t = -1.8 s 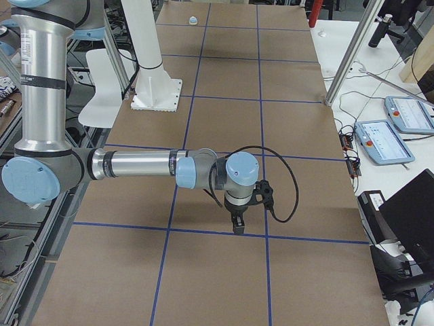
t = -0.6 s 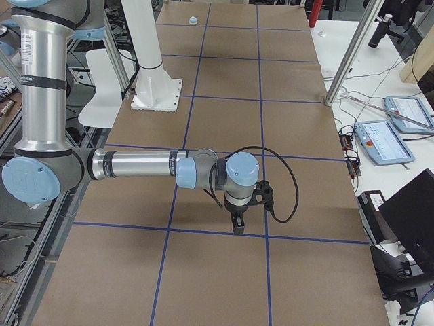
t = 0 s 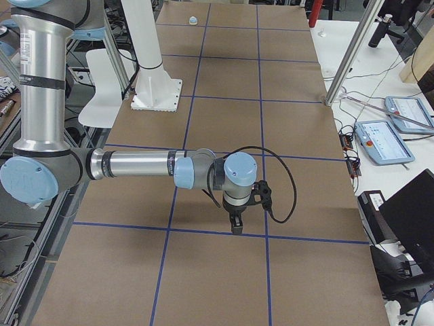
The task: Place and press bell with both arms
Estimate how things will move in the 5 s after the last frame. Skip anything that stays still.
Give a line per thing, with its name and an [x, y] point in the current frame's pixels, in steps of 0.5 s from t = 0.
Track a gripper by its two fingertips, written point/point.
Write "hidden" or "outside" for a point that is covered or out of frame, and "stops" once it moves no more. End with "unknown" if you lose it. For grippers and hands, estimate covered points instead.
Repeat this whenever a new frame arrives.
robot's left gripper: outside outside/[217, 1] outside/[205, 7] [192, 3]/[204, 6] [193, 15]/[204, 15] [189, 19]/[199, 19] [185, 20]/[195, 20] stops

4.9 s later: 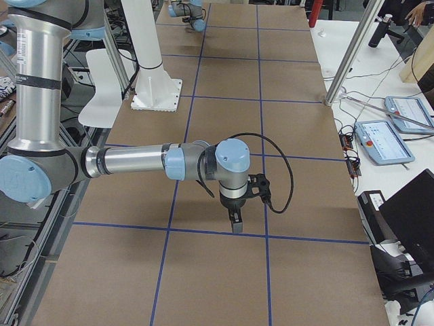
small blue and white bell: hidden hidden hidden hidden hidden hidden hidden hidden [274, 49] [269, 65] [264, 77]
robot's left gripper: [185, 19]/[195, 19] [186, 19]/[197, 19] [186, 19]/[196, 20] [186, 14]/[194, 15] outside outside outside/[252, 1] [267, 19]/[273, 25] [275, 50]/[278, 55] [268, 65]/[269, 69] [264, 82]/[263, 87]

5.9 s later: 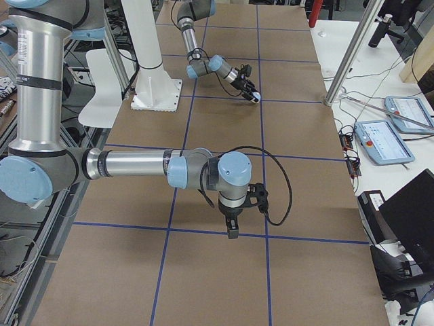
robot's left gripper: [259, 95]/[258, 102] [258, 97]/[257, 104] [256, 95]/[254, 105] [271, 85]/[268, 94] [288, 62]/[285, 71] [285, 42]/[281, 50] [277, 29]/[272, 36] [268, 22]/[264, 29] [264, 17]/[259, 23] stops
robot's right gripper: [228, 209]/[231, 234] [227, 210]/[231, 235] [228, 210]/[232, 234] [234, 205]/[238, 228] [248, 181]/[256, 203] [263, 133]/[266, 149] [257, 104]/[256, 114] [249, 98]/[249, 98] [252, 90]/[252, 90] [252, 92]/[252, 92] [253, 96]/[253, 96]

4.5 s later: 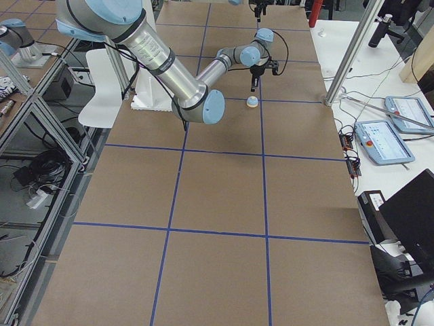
robot's left gripper: [264, 16]/[259, 23] [264, 16]/[259, 23] [264, 16]/[259, 23] [264, 16]/[259, 23] [264, 16]/[259, 23] [263, 14]/[258, 20] [261, 0]/[256, 7] outside outside outside outside
robot's right gripper: [252, 92]/[252, 92] [253, 96]/[253, 96] [252, 98]/[252, 98] [251, 100]/[251, 100] [256, 92]/[256, 92] [255, 95]/[255, 101] [251, 132]/[254, 147] [241, 180]/[246, 201] [230, 202]/[233, 226] [226, 208]/[227, 231] [226, 208]/[227, 232]

